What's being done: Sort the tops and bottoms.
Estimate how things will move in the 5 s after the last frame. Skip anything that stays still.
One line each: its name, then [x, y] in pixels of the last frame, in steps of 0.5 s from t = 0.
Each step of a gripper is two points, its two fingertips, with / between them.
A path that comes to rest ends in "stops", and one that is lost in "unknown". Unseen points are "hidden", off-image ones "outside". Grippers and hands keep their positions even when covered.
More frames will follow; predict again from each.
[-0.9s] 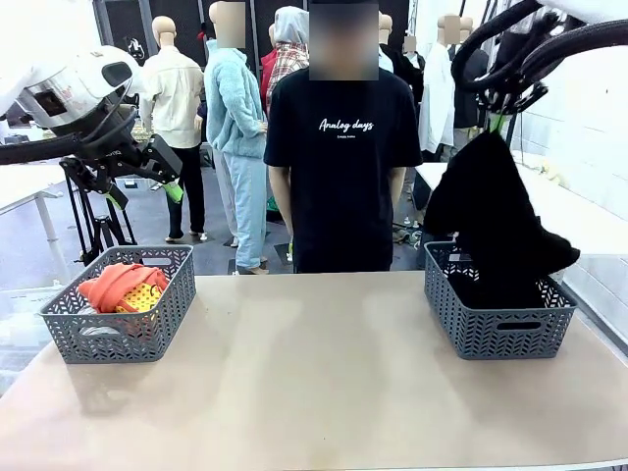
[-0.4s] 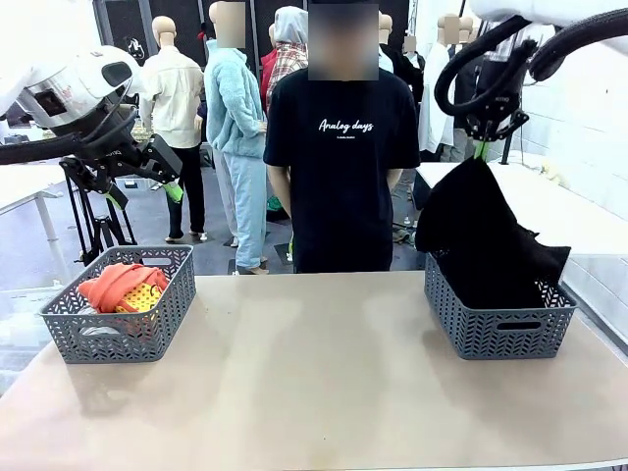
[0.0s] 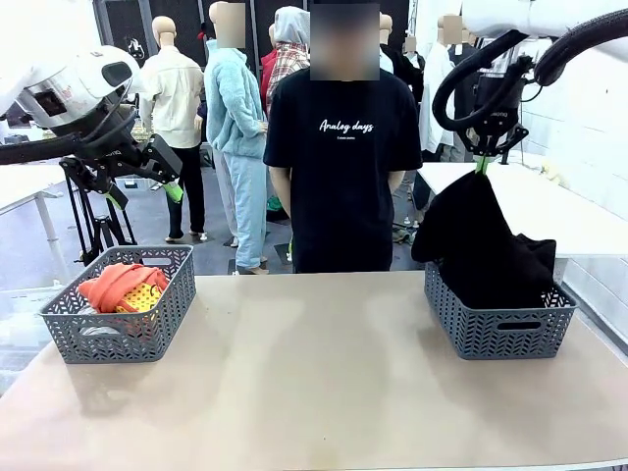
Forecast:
black garment: [486, 250] [486, 259] [484, 268] [482, 278] [482, 279] stops
robot's right gripper: [481, 175]/[481, 175] [490, 188]/[489, 188] [503, 216]/[503, 215] [509, 244]/[508, 244] [502, 250]/[501, 250] [499, 248]/[498, 248] [488, 252]/[487, 252] [487, 275]/[486, 275] [491, 266]/[482, 265] [503, 254]/[473, 250] [513, 246]/[470, 242]

